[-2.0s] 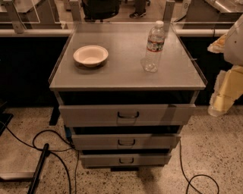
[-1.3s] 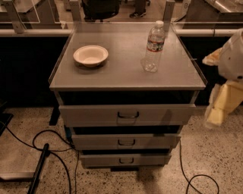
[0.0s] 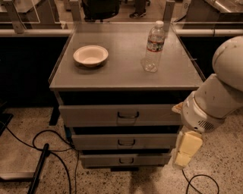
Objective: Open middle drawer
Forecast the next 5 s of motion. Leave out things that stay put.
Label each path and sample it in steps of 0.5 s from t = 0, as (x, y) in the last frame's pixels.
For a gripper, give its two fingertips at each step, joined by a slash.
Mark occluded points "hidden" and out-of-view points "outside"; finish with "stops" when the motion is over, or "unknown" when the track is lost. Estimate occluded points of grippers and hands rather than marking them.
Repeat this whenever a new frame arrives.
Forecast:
robot gripper: (177, 167)/(172, 109) (167, 177)/(164, 124) (163, 180)/(161, 130) (148, 183)/(148, 135) (133, 185)/(134, 141) (125, 182)/(127, 142) (123, 181)/(125, 142) (119, 181)/(123, 144) (117, 180)/(123, 144) (119, 177)/(124, 143) (120, 175)/(125, 142)

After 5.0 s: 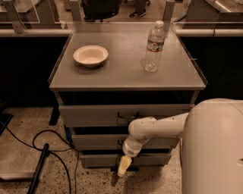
gray drawer with black handle: (126, 141) (126, 142) (126, 145) (127, 149) (127, 152) (127, 154) (127, 157) (128, 164) (128, 167) stops
robot gripper: (120, 175)/(125, 142) (119, 177)/(124, 143) (120, 181)/(125, 146) (118, 189)/(125, 153) (118, 192)/(125, 158) (120, 192)/(125, 163) (123, 192)/(126, 169) (131, 192)/(131, 182) (138, 192)/(133, 188) (135, 192)/(131, 188) (130, 192)/(129, 187)

